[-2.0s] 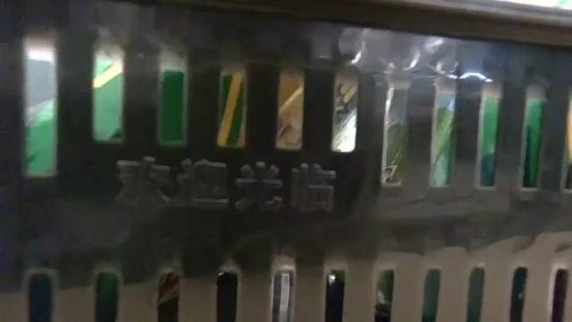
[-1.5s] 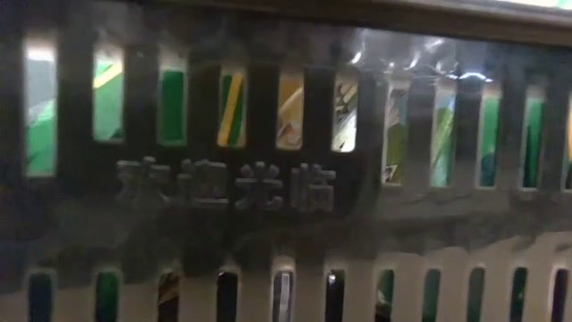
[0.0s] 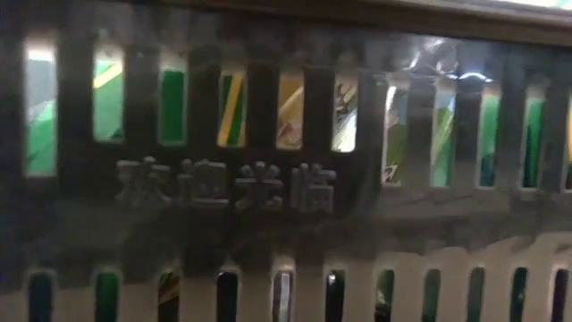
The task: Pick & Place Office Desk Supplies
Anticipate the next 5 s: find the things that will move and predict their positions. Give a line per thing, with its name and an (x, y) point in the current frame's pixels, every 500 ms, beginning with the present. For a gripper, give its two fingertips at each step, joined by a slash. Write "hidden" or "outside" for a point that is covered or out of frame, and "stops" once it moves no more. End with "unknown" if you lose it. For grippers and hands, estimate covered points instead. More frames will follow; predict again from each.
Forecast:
black plastic basket: (237, 219) (237, 219) (266, 220) (303, 221) (340, 222) (337, 222) stops
yellow and green Crayola box: (268, 170) (268, 170) (290, 171) (317, 172) (344, 173) stops

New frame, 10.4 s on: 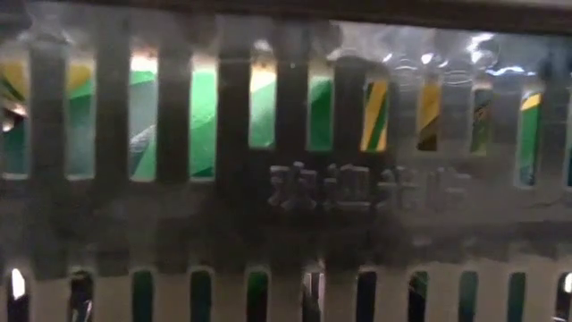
black plastic basket: (334, 222) (230, 200) (146, 186) (143, 191) (143, 191) (143, 192) (143, 196) (151, 196) (159, 195) stops
yellow and green Crayola box: (340, 173) (297, 159) (253, 150) (232, 154) (232, 154) (230, 155) (220, 160) (211, 160) (202, 154) stops
yellow plastic-wrapped supply pack: hidden hidden (106, 58) (130, 76) (130, 76) (121, 76) (90, 85) (121, 110) (165, 148) stops
right gripper: outside outside (351, 183)/(342, 175) outside outside (263, 73)/(254, 64) (196, 123)/(190, 103) (207, 125)/(201, 109) (216, 78)/(208, 70) (210, 84)/(198, 73) (206, 122)/(194, 112)

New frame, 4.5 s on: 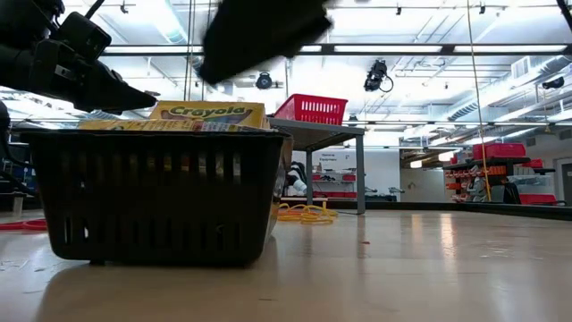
black plastic basket: (159, 195) (159, 196) (159, 197) (158, 196) (156, 194) (154, 193) (172, 164) (202, 118) (232, 72) (240, 34) (244, 82)
yellow and green Crayola box: (202, 154) (201, 154) (201, 155) (195, 153) (184, 151) (174, 149) (185, 125) (212, 89) (238, 52) (238, 14) (240, 66)
yellow plastic-wrapped supply pack: (165, 148) (164, 152) (163, 155) (159, 154) (152, 152) (146, 151) (162, 128) (194, 91) (225, 54) (234, 18) hidden
right gripper: (210, 84)/(198, 73) (206, 122)/(194, 112) (214, 107)/(200, 96) (221, 121)/(207, 104) (222, 167)/(210, 140) (223, 213)/(213, 177) (234, 201)/(226, 165) (251, 150)/(245, 122) (269, 100)/(265, 79) (269, 51)/(265, 36) (269, 88)/(264, 79)

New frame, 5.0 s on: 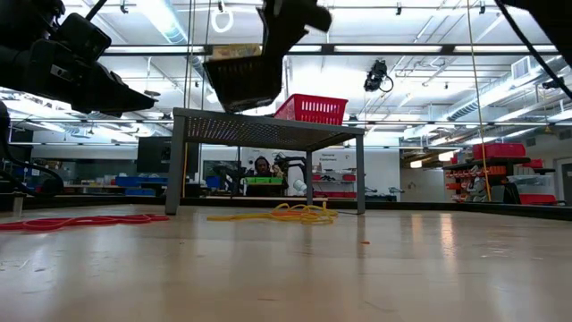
black plastic basket: (244, 82) (247, 95) (253, 98) stops
yellow and green Crayola box: (240, 66) (244, 82) (250, 90) stops
left gripper: (155, 103)/(122, 115) (154, 102)/(122, 115) (154, 102)/(122, 115) (152, 100)/(123, 115) (152, 100)/(123, 115) (155, 96)/(123, 111) (158, 92)/(123, 108) (155, 102)/(123, 115) (150, 115)/(122, 125) (156, 80)/(132, 106) (156, 78)/(134, 104)
right gripper: (269, 88)/(264, 79) (268, 93)/(265, 84) (266, 85)/(263, 79) (271, 83)/(266, 78) (251, 58)/(247, 53) (237, 67)/(232, 62) (222, 76)/(218, 71) outside outside (282, 115)/(274, 106) (204, 108)/(251, 132)

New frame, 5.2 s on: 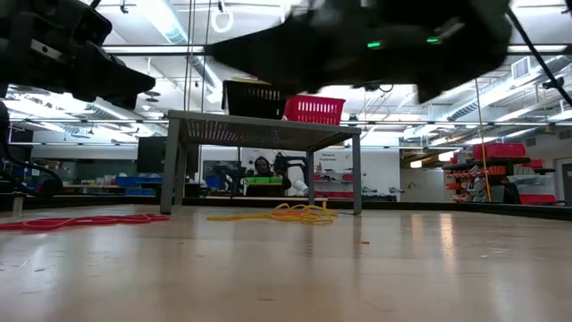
yellow coiled cord: (311, 215) (311, 215) (311, 215) (311, 215) (311, 215) (311, 215) (311, 215) (315, 210) (319, 205) hidden hidden
left gripper: (156, 81)/(134, 106) (164, 86)/(134, 105) (170, 99)/(133, 110) (171, 114)/(136, 121) (171, 121)/(138, 126) (171, 121)/(138, 126) (172, 119)/(139, 125) stops
right gripper: (204, 49)/(286, 97) (401, 55)/(425, 98) (431, 72)/(446, 114) (440, 94)/(455, 129) (431, 119)/(450, 140) (366, 156)/(360, 149) (332, 212)/(322, 194) (334, 197)/(327, 186) (337, 182)/(332, 177) outside outside

